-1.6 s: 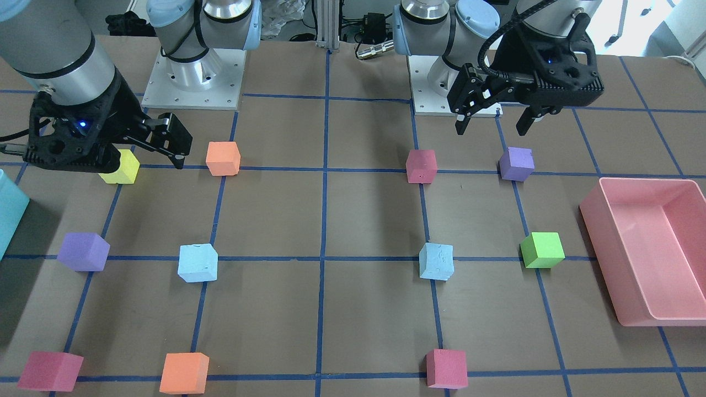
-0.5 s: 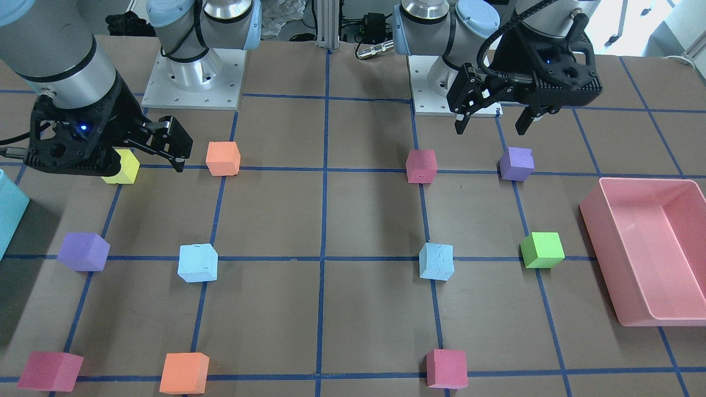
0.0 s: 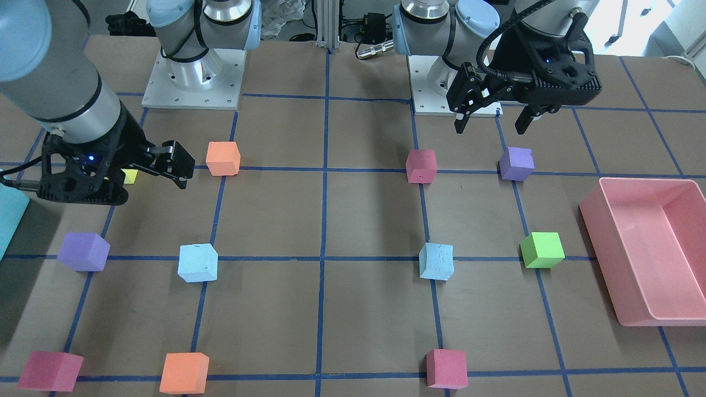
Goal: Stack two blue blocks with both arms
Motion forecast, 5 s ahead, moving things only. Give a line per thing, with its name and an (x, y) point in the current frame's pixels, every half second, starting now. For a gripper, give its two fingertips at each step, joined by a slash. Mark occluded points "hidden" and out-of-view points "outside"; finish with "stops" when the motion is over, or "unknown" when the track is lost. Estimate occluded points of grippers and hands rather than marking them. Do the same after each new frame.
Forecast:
light blue block: (197, 262) (197, 262) (197, 263) (197, 264) (196, 265) (222, 283) (260, 310) (298, 336) (316, 349) (318, 352) (319, 354)
robot's left gripper: (515, 131)/(459, 131) (515, 131)/(459, 131) (514, 131)/(459, 131) (514, 131)/(458, 131) (506, 143)/(453, 143) (489, 202)/(441, 201) (476, 242)/(433, 239) (468, 255)/(428, 252) (464, 259)/(425, 255) (460, 260)/(424, 256) (454, 264)/(431, 262)
robot's right gripper: (185, 194)/(129, 191) (199, 246)/(148, 245) (213, 252)/(169, 253) (219, 255)/(177, 257) (211, 271)/(181, 271) (207, 292)/(179, 290) (263, 324)/(234, 320) (315, 345)/(286, 343) (330, 350)/(303, 349) (332, 356)/(306, 356) (339, 358)/(299, 358)

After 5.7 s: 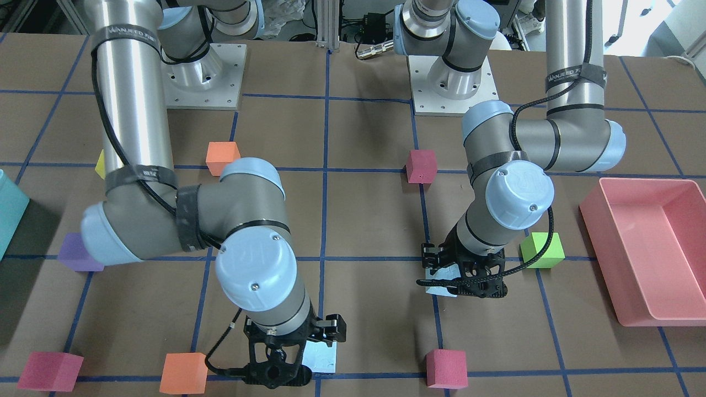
light blue block: (442, 277) (397, 309) (354, 338) (328, 343) (321, 344) (315, 345) stops
robot's left gripper: (448, 278)/(425, 277) (415, 303)/(390, 306) (366, 328)/(340, 331) (344, 339)/(318, 341) (334, 339)/(309, 340) (335, 340)/(308, 341) (344, 340)/(296, 342) (346, 339)/(297, 341) (371, 315)/(318, 318) (462, 254)/(404, 251) (511, 144)/(452, 141)
robot's right gripper: (302, 315)/(250, 312) (227, 219)/(170, 219) (206, 157)/(149, 159) (206, 147)/(151, 149) (206, 145)/(150, 146) (206, 144)/(151, 145) (198, 147)/(143, 147) (188, 149)/(132, 148) stops

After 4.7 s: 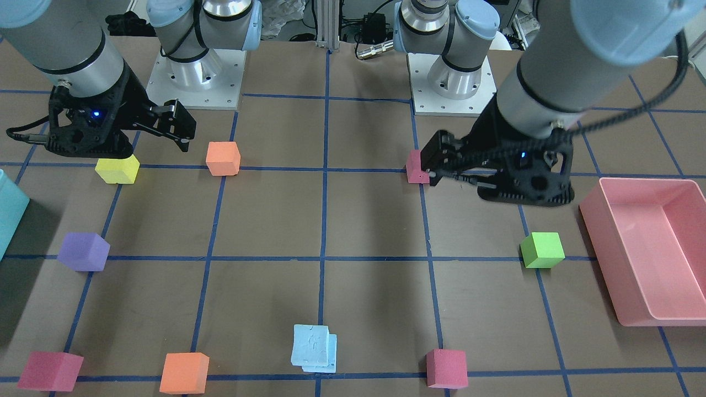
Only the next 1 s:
robot's left gripper: (492, 193)/(433, 188) (524, 139)/(468, 138) (526, 148)/(471, 149)

